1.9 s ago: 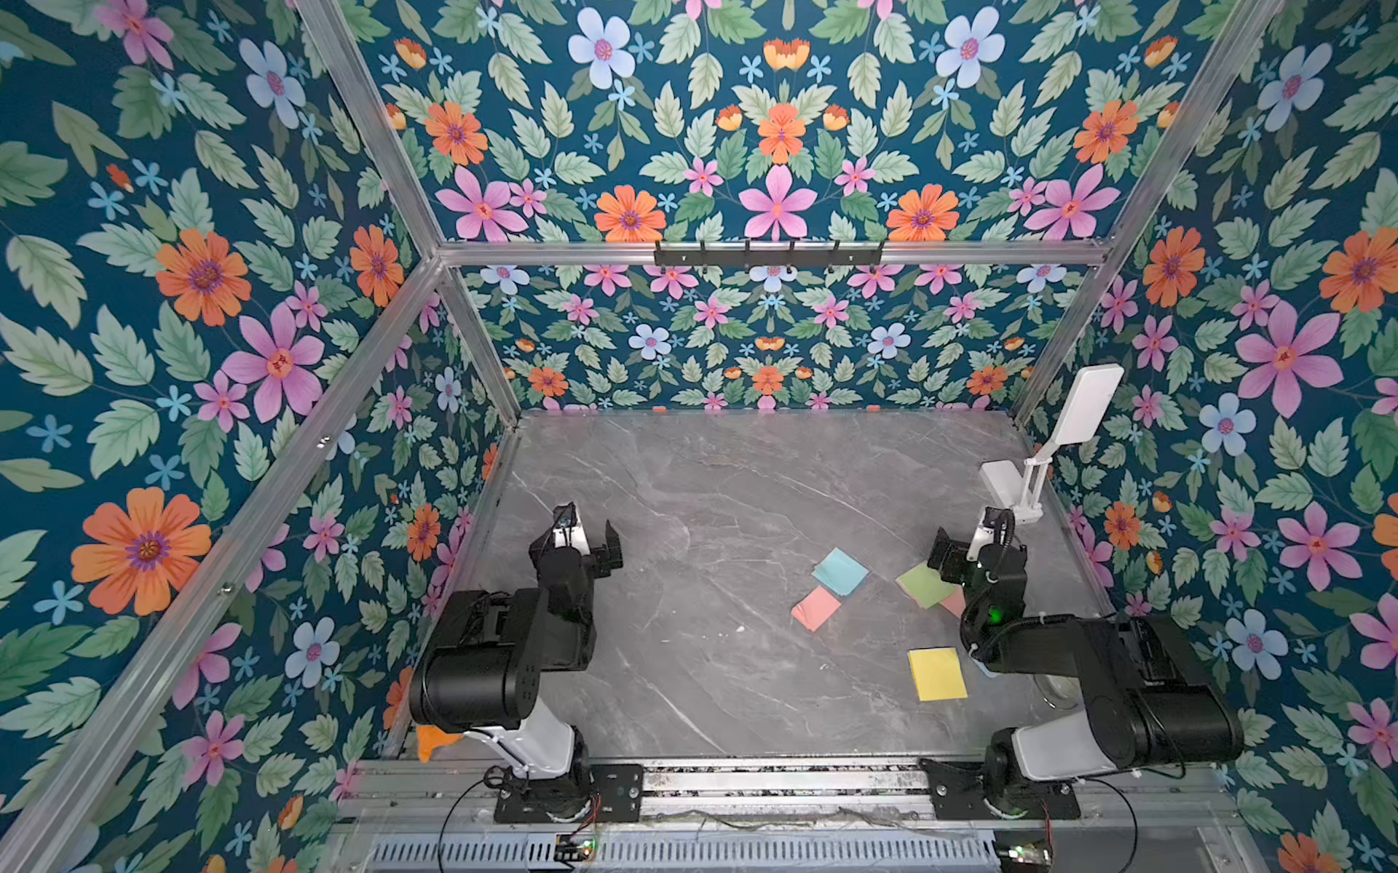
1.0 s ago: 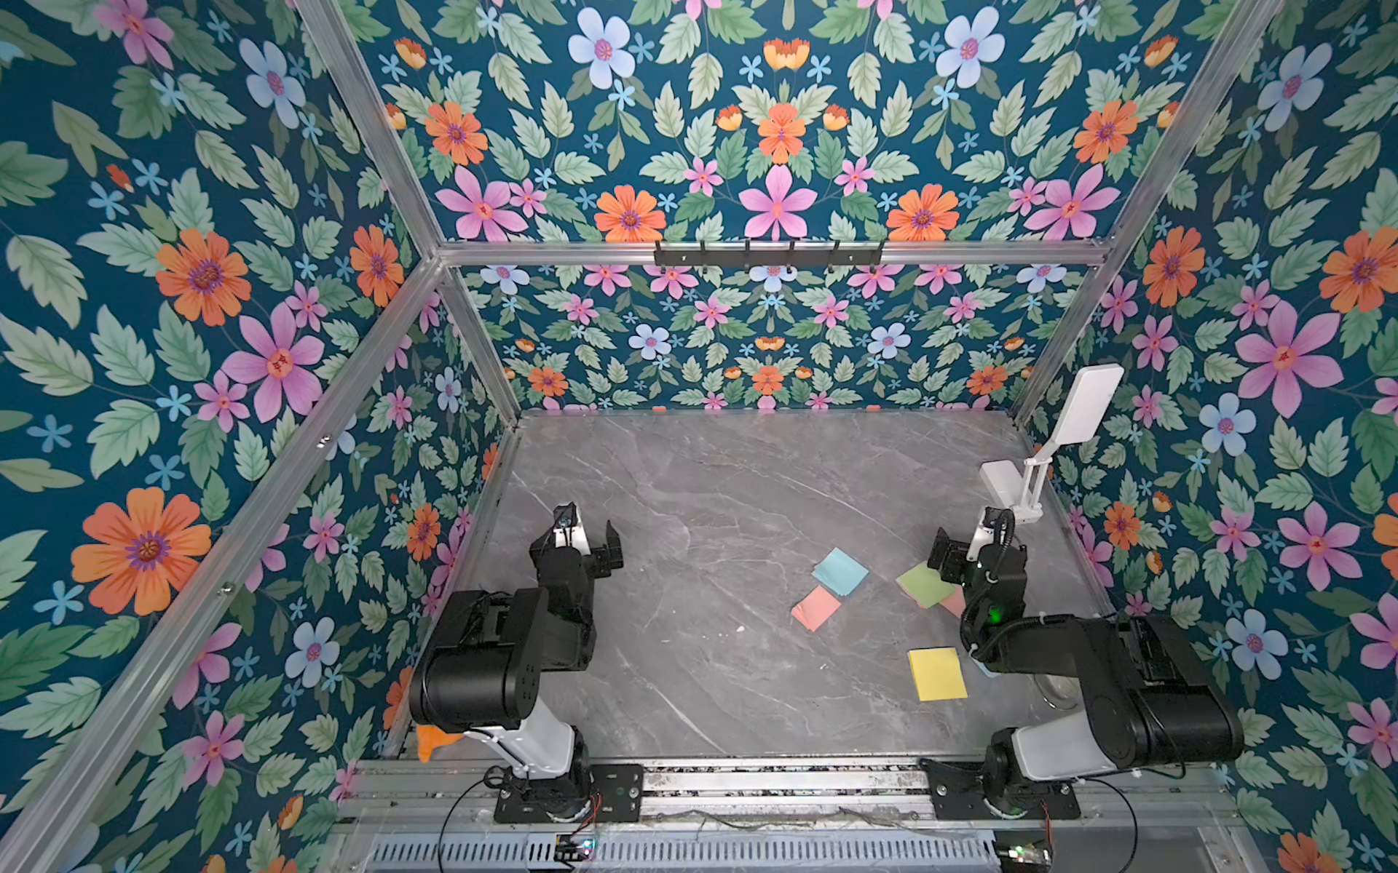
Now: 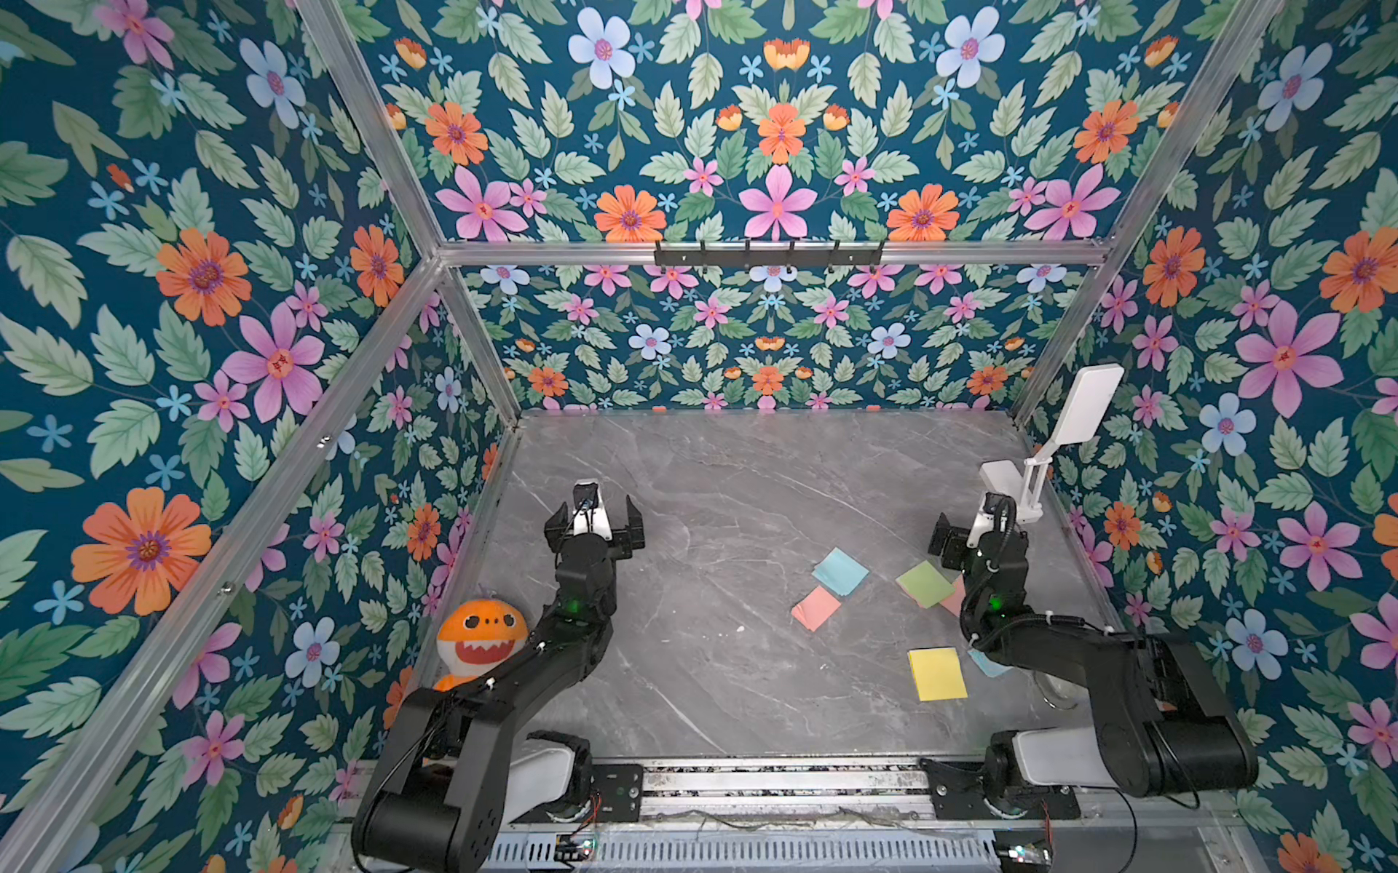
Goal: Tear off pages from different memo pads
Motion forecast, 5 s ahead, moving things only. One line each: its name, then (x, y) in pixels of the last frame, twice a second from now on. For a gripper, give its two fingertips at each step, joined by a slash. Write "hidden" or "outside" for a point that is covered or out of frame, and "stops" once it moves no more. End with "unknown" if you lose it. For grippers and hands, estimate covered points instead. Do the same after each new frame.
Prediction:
pink memo pad: (815, 609) (815, 609) (815, 609) (815, 609) (811, 614) (807, 622) (806, 622) (813, 624) (789, 607) (769, 602) (758, 601)
pink memo page: (815, 609) (815, 609) (815, 609) (815, 609) (811, 614) (807, 622) (806, 622) (813, 624) (789, 607) (769, 602) (758, 601)
left gripper: (557, 511)/(631, 500) (566, 493)/(625, 489) (745, 578)/(754, 563) (787, 602)/(797, 583) (799, 626)/(807, 610) (792, 634)/(798, 618) (793, 635)/(797, 620) (791, 635)/(795, 622) (775, 594)/(780, 585) (767, 581)/(771, 572) (758, 581)/(762, 572)
right gripper: (941, 515)/(1011, 528) (933, 535)/(957, 519) (856, 618)/(872, 598) (839, 618)/(850, 603) (820, 612)/(820, 601) (818, 622)/(814, 612) (810, 633)/(806, 624) (819, 639)/(817, 633) (800, 622)/(795, 615) (782, 618)/(778, 611) (780, 623)/(776, 609)

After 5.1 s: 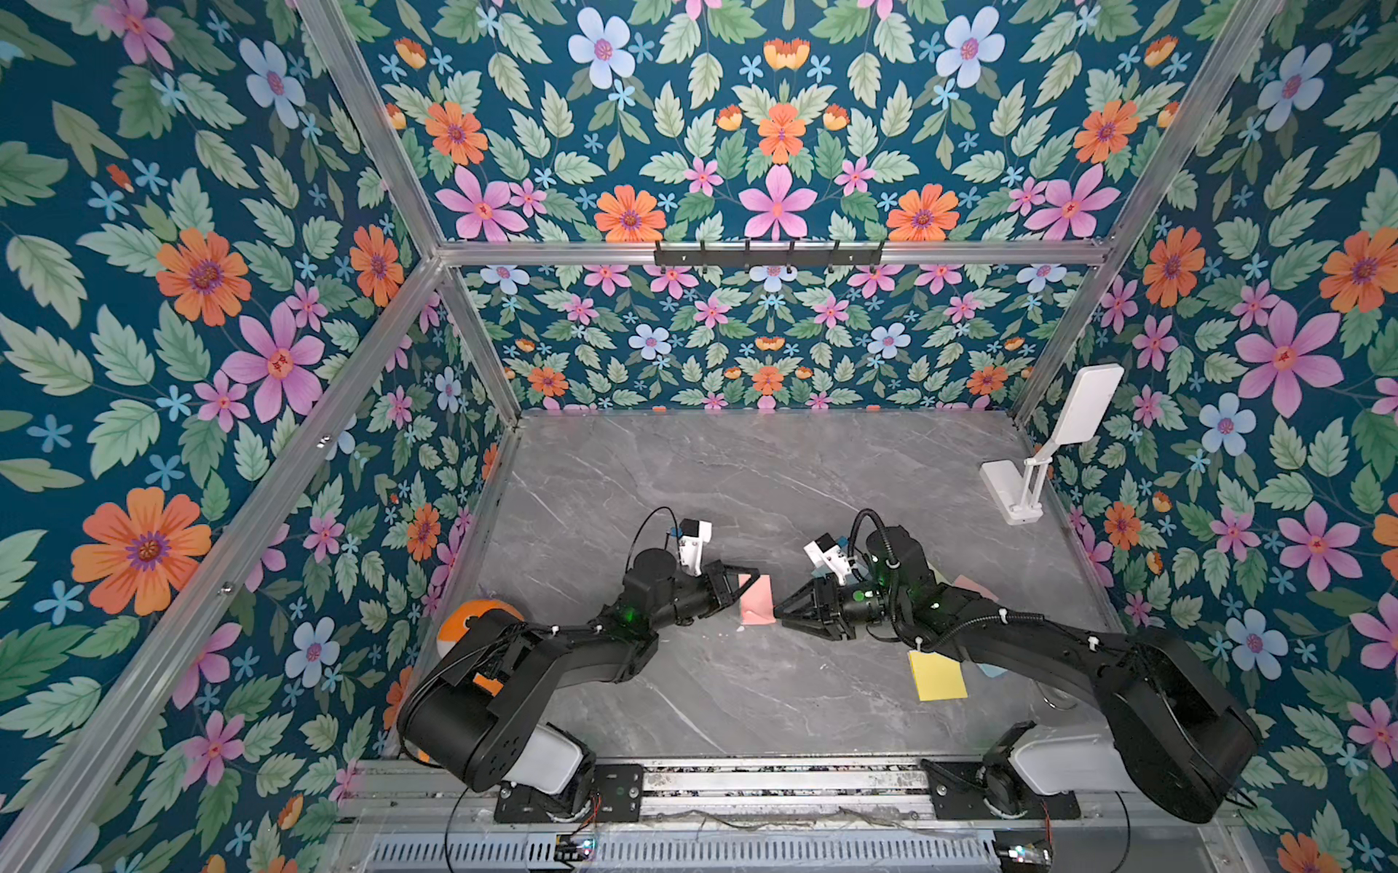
right gripper: (780, 624)/(775, 609) (770, 619)/(764, 608) (763, 626)/(755, 611) (758, 625)/(750, 610) (752, 623)/(745, 610) (747, 621)/(740, 608) (745, 617)/(738, 605) (743, 613)/(736, 602) (769, 621)/(763, 609) (765, 626)/(758, 613) (741, 618)/(734, 607)

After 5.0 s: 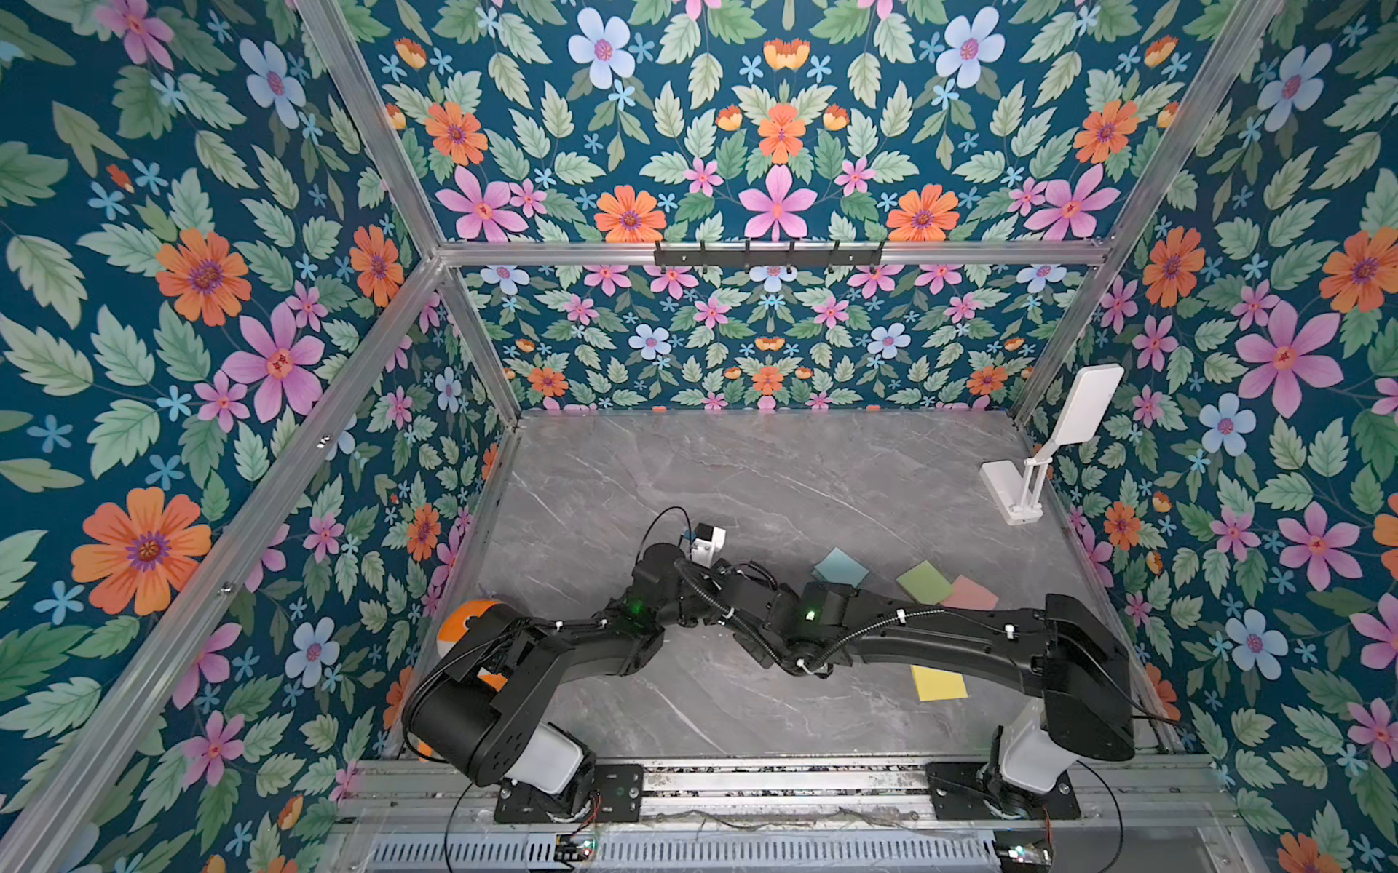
pink memo pad: hidden hidden hidden (752, 605) (749, 601) (749, 595) (730, 583) (684, 557) (657, 563) (629, 563) (629, 563)
left gripper: (758, 589)/(762, 581) (756, 585)/(760, 576) (725, 594)/(727, 572) (738, 612)/(744, 593) (747, 606)/(751, 595) (748, 602)/(754, 594) (730, 591)/(736, 582) (686, 563)/(690, 552) (657, 565)/(662, 554) (629, 570)/(638, 563) (655, 566)/(675, 564)
right gripper: (741, 618)/(734, 607) (738, 615)/(732, 605) (754, 613)/(747, 605) (755, 614)/(751, 605) (759, 609)/(754, 601) (778, 589)/(773, 580) (804, 556)/(797, 549) (826, 517)/(819, 513) (828, 517)/(808, 511) (859, 557)/(845, 550) (842, 563)/(829, 557)

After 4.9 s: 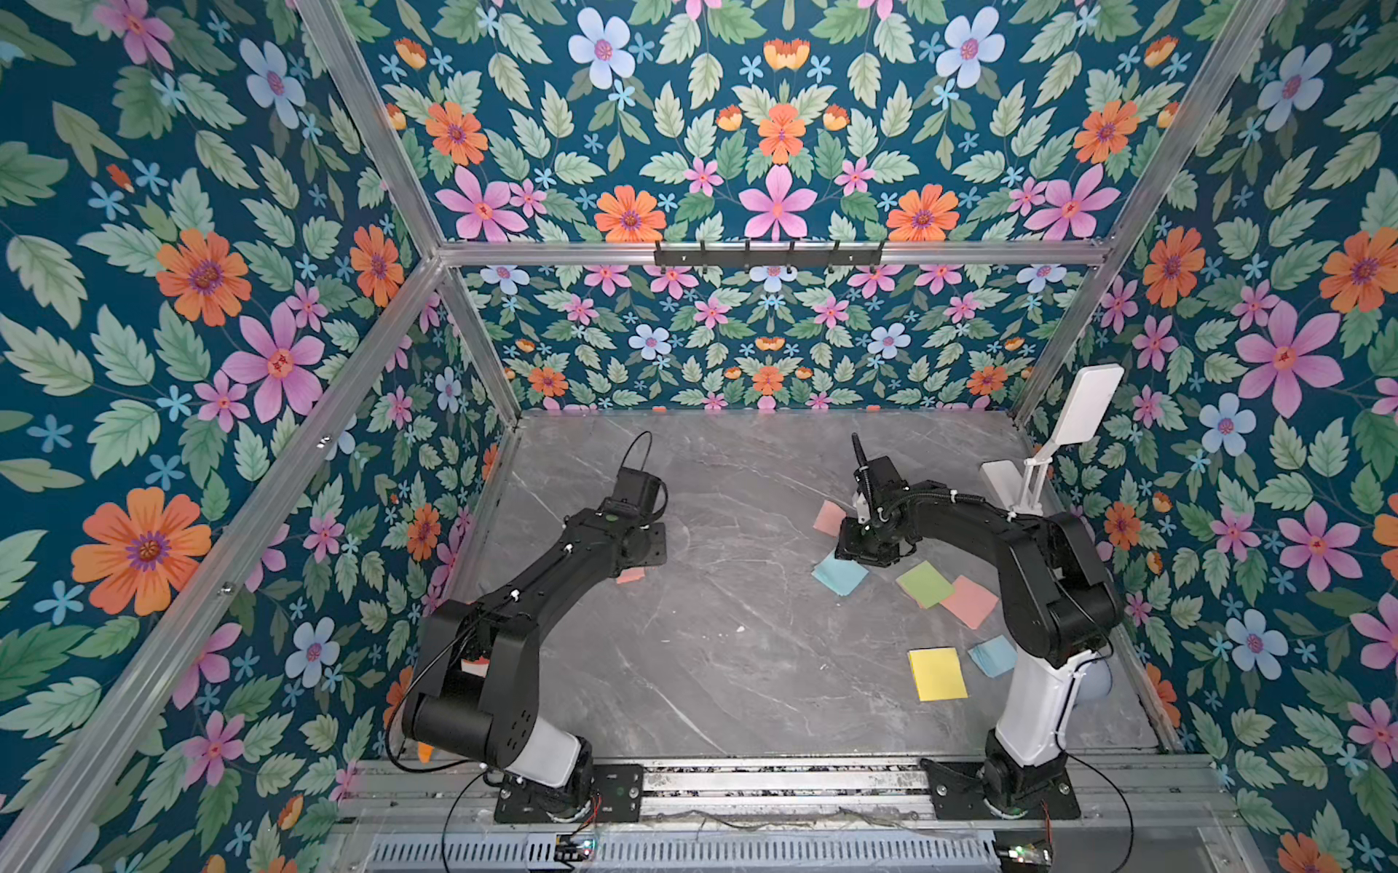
light blue memo pad: (839, 572) (813, 591) (813, 591) (813, 591) (809, 586) (799, 579) (780, 571) (769, 568) (769, 582) (772, 594) (775, 596)
light blue memo page: (839, 572) (813, 591) (813, 591) (813, 591) (809, 586) (799, 579) (780, 571) (769, 568) (769, 582) (772, 594) (775, 596)
left gripper: (642, 563)/(662, 561) (708, 578)/(727, 576) (782, 596)/(791, 578) (791, 605)/(795, 589) (774, 609)/(780, 595) (763, 601)/(769, 588) (758, 574)/(765, 564) (757, 560)/(764, 553) (761, 570)/(768, 563) (769, 579)/(776, 571) (771, 581)/(778, 572)
right gripper: (850, 561)/(837, 554) (813, 570)/(800, 565) (852, 596)/(843, 581) (834, 600)/(826, 589) (828, 593)/(820, 585) (818, 587)/(812, 579) (804, 582)/(799, 569) (795, 590)/(789, 578) (790, 613)/(782, 601) stops

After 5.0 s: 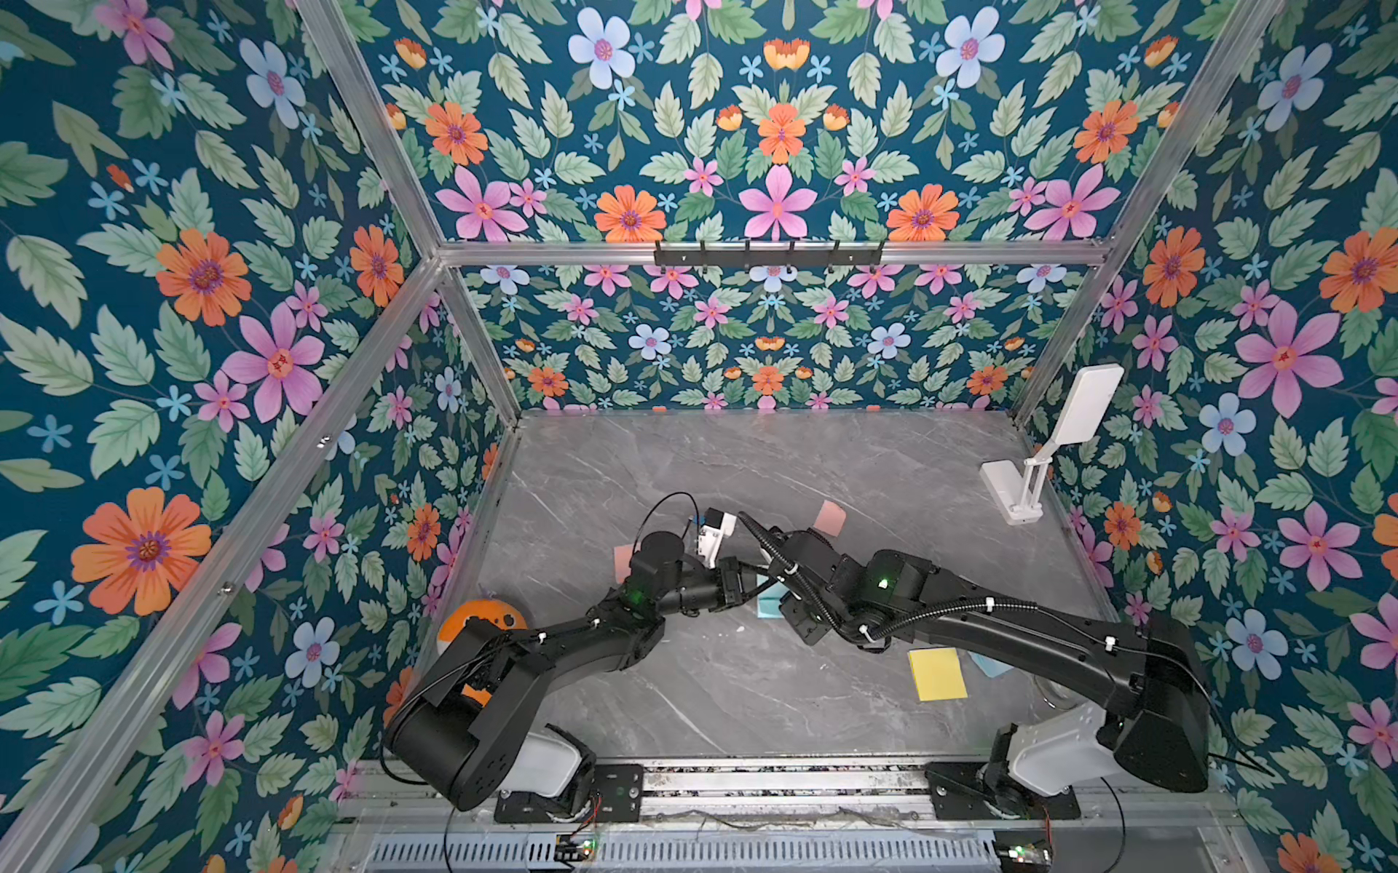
left gripper: (771, 581)/(778, 572) (767, 581)/(773, 572) (767, 581)/(773, 572) (768, 582)/(774, 574) (769, 583)/(775, 577) (769, 585)/(774, 579) (769, 587)/(773, 581) (767, 588)/(772, 581) (766, 589)/(770, 581) (756, 594)/(762, 581) (736, 606)/(746, 582)
right gripper: (789, 613)/(782, 600) (760, 613)/(754, 602) (762, 611)/(756, 600) (773, 610)/(765, 598) (783, 609)/(774, 596) (786, 610)/(778, 597) (789, 611)/(782, 598) (779, 611)/(772, 599) stops

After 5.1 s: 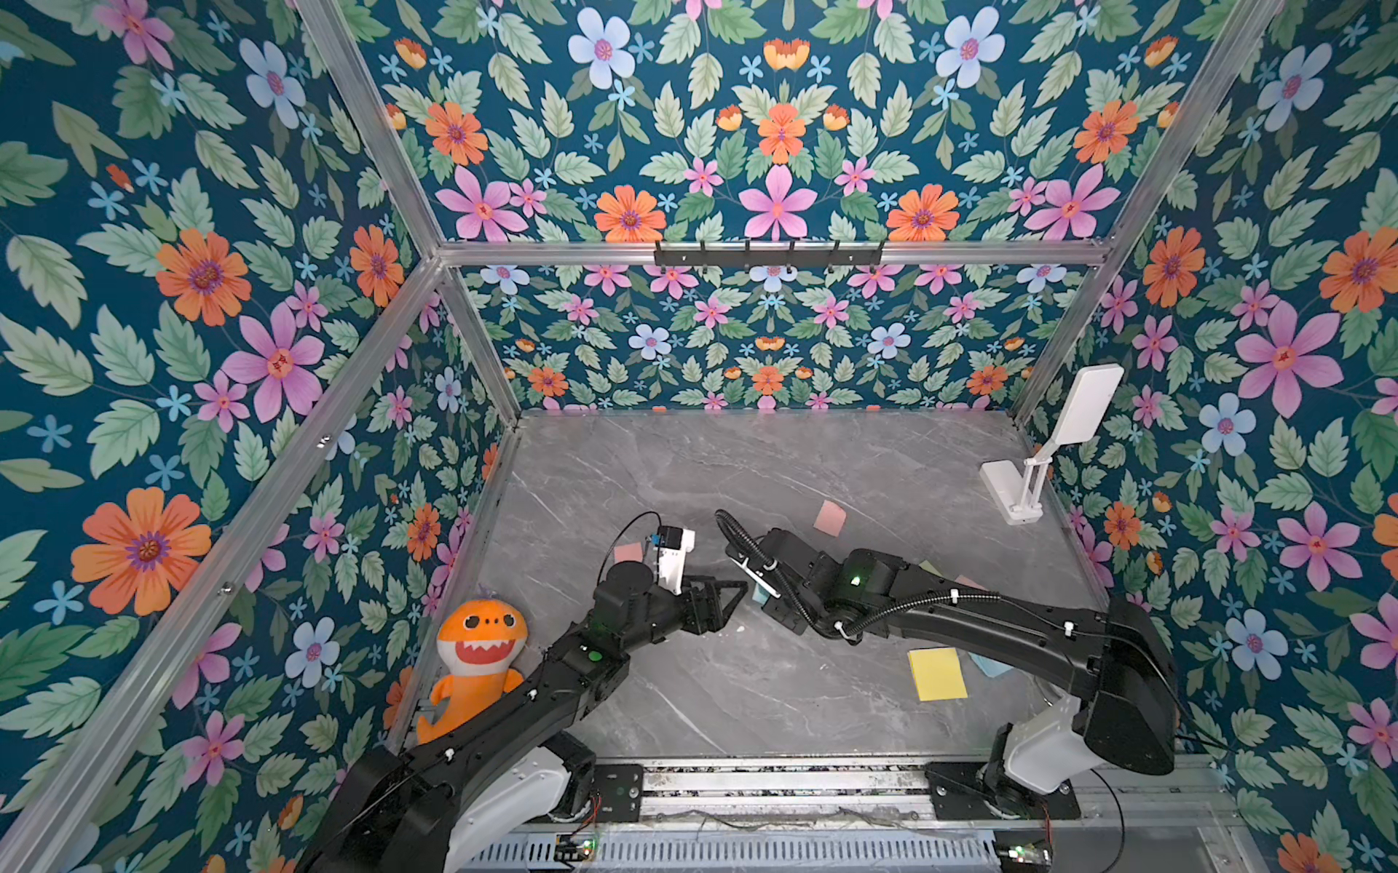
light blue memo pad: (769, 589) hidden hidden (763, 568) (764, 573) (762, 583) (759, 592) (757, 597) (756, 605) (723, 617) (668, 616)
light blue memo page: (769, 589) hidden hidden (763, 566) (764, 569) (762, 583) (759, 592) hidden hidden hidden (795, 513)
left gripper: (732, 609)/(743, 583) (750, 600)/(757, 586) (754, 591)/(759, 582) (751, 590)/(747, 579) (757, 595)/(757, 584) (758, 605)/(756, 591) (760, 606)/(758, 593) (756, 611)/(757, 599) (749, 620)/(754, 611) (716, 634)/(723, 624) (666, 641)/(669, 625)
right gripper: (773, 611)/(765, 600) (771, 609)/(763, 598) (776, 604)/(767, 593) (786, 592)/(777, 582) (782, 597)/(774, 586) (775, 611)/(767, 598) (770, 617)/(761, 606) (774, 603)/(768, 595) (808, 558)/(801, 550) (797, 511)/(789, 506) (786, 512)/(769, 506)

